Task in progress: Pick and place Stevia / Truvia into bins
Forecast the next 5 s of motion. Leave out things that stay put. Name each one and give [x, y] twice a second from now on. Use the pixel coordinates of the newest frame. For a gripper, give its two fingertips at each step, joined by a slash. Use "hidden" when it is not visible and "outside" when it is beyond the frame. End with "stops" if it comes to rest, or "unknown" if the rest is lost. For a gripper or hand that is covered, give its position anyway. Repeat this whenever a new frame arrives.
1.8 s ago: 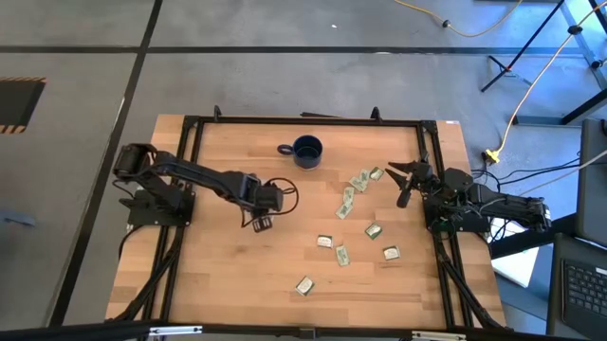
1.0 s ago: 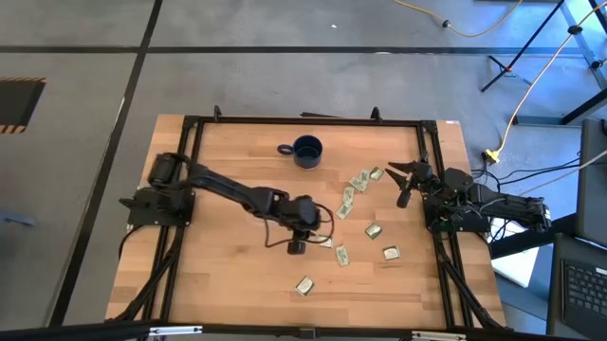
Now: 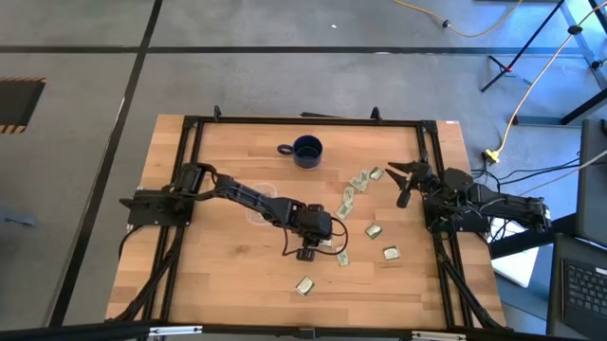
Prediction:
green and white sweetener packet: [324, 241] [318, 234] hidden hidden hidden [264, 202] stops
robot's left gripper: [322, 238]/[321, 241] [320, 237]/[320, 237] [288, 211]/[288, 211] [264, 206]/[264, 207] [262, 205]/[264, 208] [303, 245]/[302, 250] [310, 268]/[308, 273] [307, 281]/[305, 285] [305, 283]/[304, 286] [301, 272]/[300, 273] [271, 220]/[271, 221]

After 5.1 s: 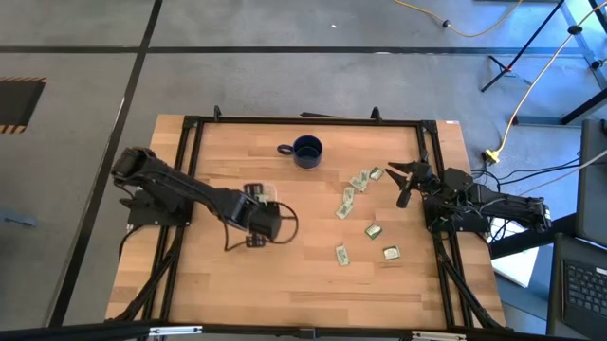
green and white sweetener packet: [391, 253] [391, 253] [391, 253] hidden hidden hidden hidden hidden hidden [305, 189] [295, 185]
robot's left gripper: [265, 214]/[265, 214] [262, 199]/[262, 201] [264, 181]/[266, 187] [266, 183]/[267, 189] [263, 188]/[264, 194] [263, 188]/[264, 194] [263, 188]/[264, 193] [263, 188]/[264, 193] [267, 187]/[267, 193] [284, 187]/[285, 197] [296, 180]/[298, 190]
robot's right gripper: [385, 170]/[388, 164] [385, 169]/[388, 164] [392, 159]/[395, 153] [372, 189]/[374, 183] [382, 239]/[382, 232] [389, 252]/[389, 245] [389, 252]/[389, 250] [379, 255]/[380, 255] [330, 220]/[330, 220] [304, 184]/[304, 184] [294, 181]/[294, 180]

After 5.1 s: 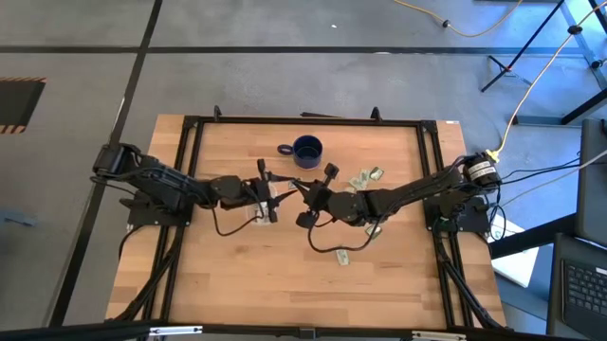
green and white sweetener packet: [293, 184] [293, 184] [293, 185] [289, 189] [280, 193] [270, 197] stops
robot's left gripper: [296, 179]/[298, 189] [296, 181]/[298, 187] [297, 184]/[297, 185] [296, 187]/[296, 188] [264, 194]/[264, 195] [259, 199]/[259, 200] [261, 195]/[260, 200] [271, 209]/[270, 213] [272, 211]/[271, 215] [272, 211]/[271, 215] [280, 212]/[278, 217]
robot's right gripper: [294, 181]/[294, 181] [294, 181]/[295, 181] [294, 183]/[295, 183] [319, 202]/[323, 193] [349, 209]/[353, 201] [349, 210]/[353, 202] [360, 219]/[364, 211] [375, 224]/[380, 218] [375, 230]/[380, 226] [378, 229]/[378, 229] [361, 227]/[361, 227]

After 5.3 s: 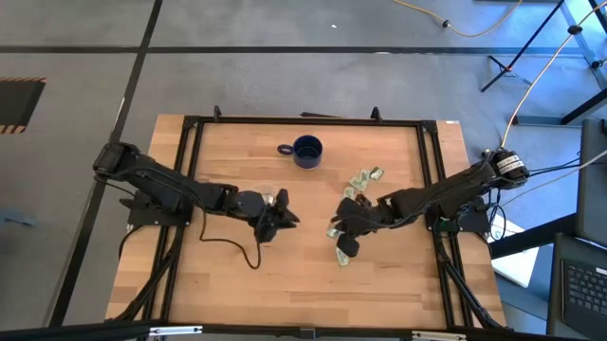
green and white sweetener packet: [334, 230] [321, 225] [315, 228] [314, 228] [314, 228] [310, 226] [293, 216] [276, 207] [266, 201] stops
robot's left gripper: [299, 221]/[296, 225] [313, 225]/[310, 228] [313, 222]/[311, 225] [313, 228]/[312, 230] [312, 230]/[312, 230] [312, 228]/[312, 228] [283, 203]/[283, 203] [261, 207]/[261, 207] [263, 208]/[263, 210] [265, 197]/[266, 201] [265, 197]/[266, 200]
robot's right gripper: [336, 227]/[336, 227] [323, 224]/[323, 224] [319, 226]/[319, 226] [317, 226]/[317, 226] [317, 226]/[317, 226] [318, 227]/[319, 221] [333, 231]/[335, 220] [333, 230]/[335, 219] [342, 245]/[342, 233] [342, 247]/[342, 239] [339, 251]/[338, 244]

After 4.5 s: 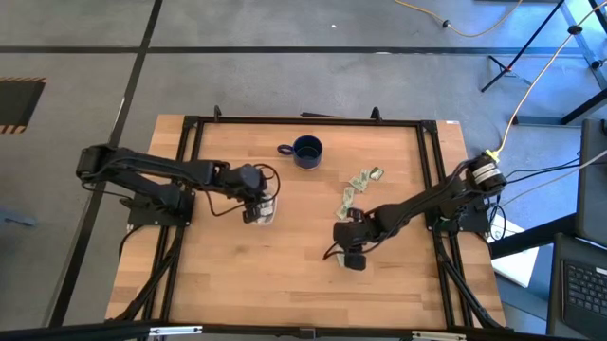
pale green sweetener packet: [341, 255] [341, 255] [341, 255] [332, 251] [317, 246] [309, 240] [307, 236] [305, 234] [306, 229] [273, 210] [267, 208]
robot's left gripper: [265, 197]/[266, 201] [265, 197]/[266, 200] [265, 196]/[266, 201] [269, 197]/[269, 201] [289, 221]/[287, 224] [305, 224]/[303, 225] [306, 230]/[305, 231] [305, 234]/[304, 234] [305, 231]/[305, 231] [277, 209]/[277, 209] [266, 209]/[266, 209]
robot's right gripper: [342, 247]/[342, 239] [339, 251]/[338, 244] [341, 251]/[341, 247] [339, 248]/[339, 248] [319, 238]/[319, 238] [311, 232]/[311, 232] [309, 228]/[309, 228] [308, 226]/[308, 226] [314, 219]/[314, 211] [327, 209]/[330, 198] [328, 209]/[331, 198]

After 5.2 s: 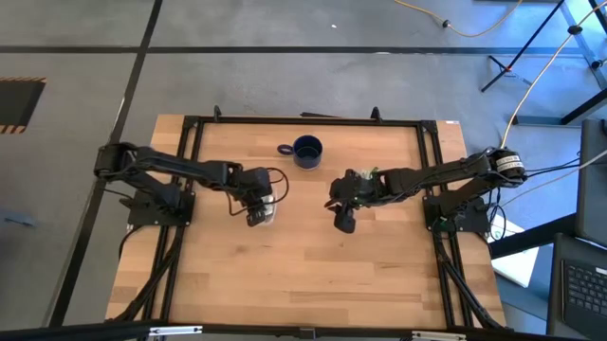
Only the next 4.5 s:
pale green sweetener packet: hidden [344, 209] [344, 209] [344, 209] [344, 209] [328, 216] [312, 225] [307, 231] [305, 230] [303, 226]
robot's left gripper: [265, 210]/[265, 210] [266, 201]/[267, 204] [270, 188]/[271, 192] [270, 188]/[271, 192] [270, 188]/[271, 192] [277, 189]/[276, 193] [301, 208]/[299, 213] [304, 220]/[302, 225] stops
robot's right gripper: [329, 209]/[331, 199] [338, 211]/[340, 202] [339, 214]/[340, 206] [339, 215]/[339, 209] [339, 216]/[340, 213] [333, 214]/[333, 214] [308, 232]/[308, 232] [306, 235]/[306, 235] [305, 234]/[305, 234] [304, 229]/[303, 228]

